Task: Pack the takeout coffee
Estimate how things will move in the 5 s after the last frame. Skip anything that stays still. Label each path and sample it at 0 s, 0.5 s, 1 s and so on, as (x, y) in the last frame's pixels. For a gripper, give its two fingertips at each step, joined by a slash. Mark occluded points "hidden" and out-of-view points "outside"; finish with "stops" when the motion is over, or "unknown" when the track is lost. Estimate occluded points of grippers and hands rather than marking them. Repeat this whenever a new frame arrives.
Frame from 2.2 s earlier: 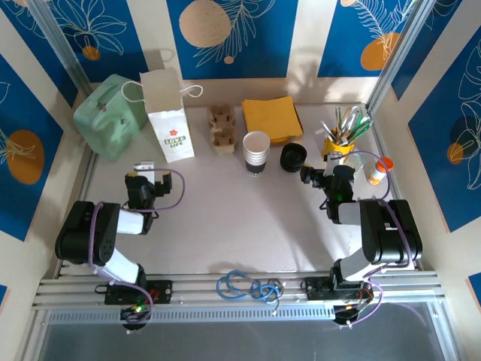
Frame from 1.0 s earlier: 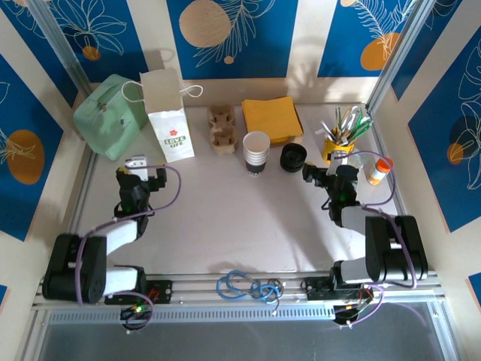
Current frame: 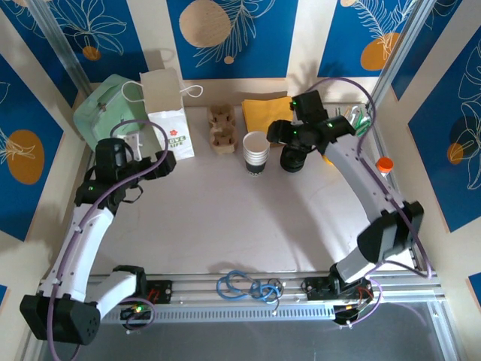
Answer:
robot's left gripper: (147, 162)/(172, 157) (155, 159)/(178, 154) (156, 162)/(179, 157) (156, 162)/(179, 157) (155, 162)/(178, 157) (155, 163)/(178, 158) (155, 163)/(178, 158) (155, 164)/(178, 159) (155, 164)/(178, 159) (161, 161)/(183, 157) (213, 160)/(228, 161)
robot's right gripper: (274, 136)/(293, 140) (267, 139)/(280, 141) (267, 142)/(272, 142) (265, 142)/(270, 142) (267, 142)/(270, 142) (266, 142)/(270, 142) stops

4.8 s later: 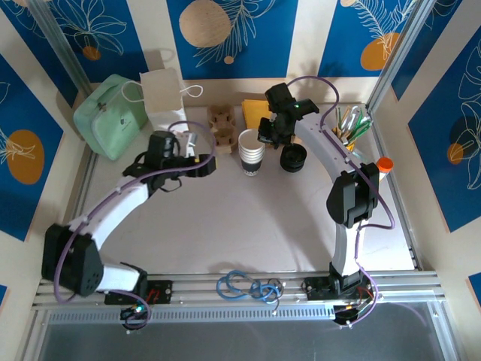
green paper cup: (252, 145) (252, 146) (252, 146) (252, 146) (251, 146) (250, 146) (250, 144) (250, 141) (251, 137) (258, 132) (255, 166)
robot's left gripper: (198, 162)/(215, 162) (222, 152)/(236, 154) (229, 151)/(241, 152) (230, 152)/(242, 153) (229, 152)/(241, 153) (229, 155)/(241, 156) (228, 157)/(240, 159) (227, 161)/(239, 163) (227, 162)/(240, 164) (225, 159)/(239, 162) (203, 156)/(219, 158)
robot's right gripper: (265, 141)/(266, 141) (265, 142)/(267, 142) (264, 142)/(266, 143) (264, 143)/(265, 143) (264, 144)/(265, 145) (262, 145)/(263, 145) (263, 146)/(263, 147) (263, 144)/(263, 144) (266, 136)/(266, 136) (275, 125)/(275, 125) (273, 167)/(274, 167)

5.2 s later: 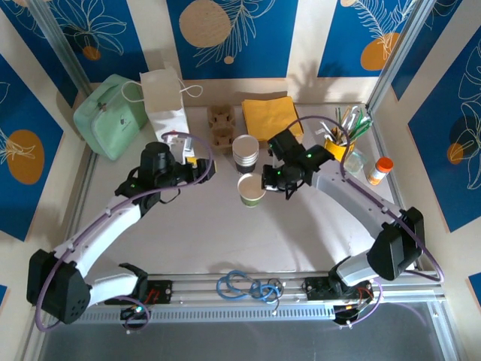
green paper cup: (251, 190) (241, 197) stops
robot's left gripper: (196, 160)/(214, 162) (194, 162)/(211, 164) (194, 162)/(211, 164) (191, 161)/(210, 162) (188, 170)/(207, 166) stops
robot's right gripper: (267, 186)/(267, 186) (254, 193)/(255, 193) (252, 195)/(256, 195) (260, 172)/(272, 174) (292, 152)/(305, 158) (298, 155)/(311, 161) (297, 153)/(307, 158) (299, 156)/(309, 161) (300, 157)/(308, 160) stops

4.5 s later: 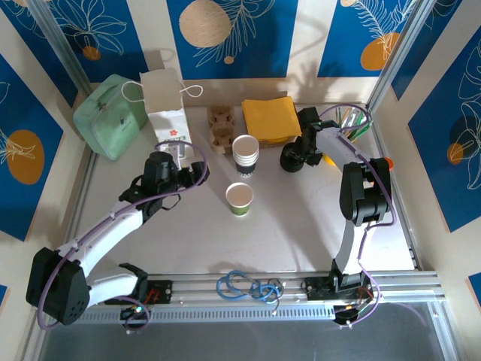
black cup lid: (293, 154) (293, 154) (294, 153) (291, 152) (285, 149) (279, 146) (272, 150) (264, 154) (256, 159) (236, 165) (219, 172)
robot's left gripper: (187, 168)/(206, 166) (187, 168)/(206, 166) (187, 168)/(206, 166) (188, 169)/(206, 167) (189, 166)/(208, 164) (214, 145)/(230, 143) (244, 152)/(255, 145) (249, 159)/(253, 155) (249, 161)/(251, 159) (223, 169)/(225, 166) (210, 174)/(211, 171)
robot's right gripper: (300, 157)/(308, 161) (303, 158)/(309, 161) (304, 159)/(307, 160) (303, 159)/(306, 160) (302, 153)/(305, 155) (293, 151)/(295, 151) (270, 161)/(273, 161) (267, 160)/(270, 161) (268, 150)/(280, 151) (264, 162)/(276, 150) (240, 182)/(245, 165)

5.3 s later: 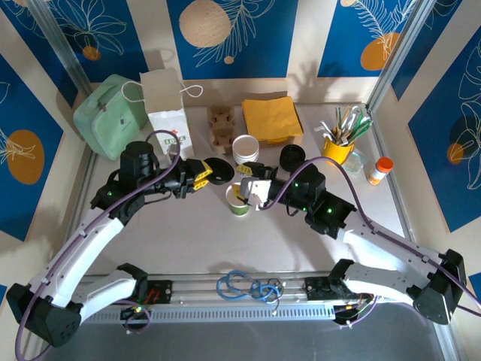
black cup lid: (217, 171) (217, 171) (217, 171) (220, 173) (223, 176) (228, 178) (241, 183) (247, 190) (246, 191) stops
robot's left gripper: (210, 174)/(211, 170) (210, 174)/(211, 170) (210, 174)/(211, 170) (209, 174)/(210, 170) (187, 171)/(195, 156) (178, 171)/(191, 163) (187, 184)/(200, 178) (190, 180)/(202, 174) stops
robot's right gripper: (234, 184)/(237, 169) (230, 185)/(232, 173) (228, 181)/(229, 173) (227, 180)/(227, 177) (229, 173)/(229, 173) (240, 176)/(240, 176) (253, 180)/(253, 180) (258, 186)/(258, 186) (257, 186)/(257, 186) (255, 189)/(256, 190) (255, 190)/(257, 192)

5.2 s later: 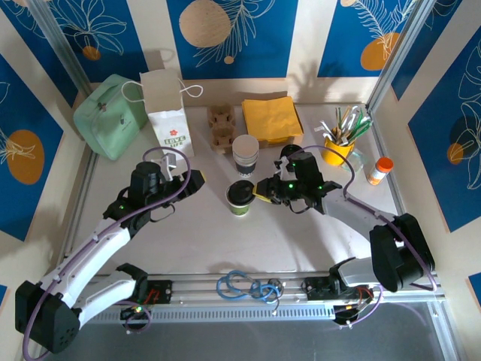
robot's left gripper: (192, 183)/(203, 176) (192, 183)/(204, 177) (194, 183)/(208, 178) (209, 184)/(223, 181) (220, 188)/(233, 186) (224, 190)/(234, 188) (224, 191)/(234, 189) (225, 194)/(233, 192) stops
robot's right gripper: (254, 192)/(257, 194) (251, 193)/(255, 196) (253, 188)/(263, 191) (250, 188)/(270, 191) (248, 188)/(268, 192) (250, 190)/(269, 194) (250, 189)/(268, 193) (250, 191)/(268, 196) stops

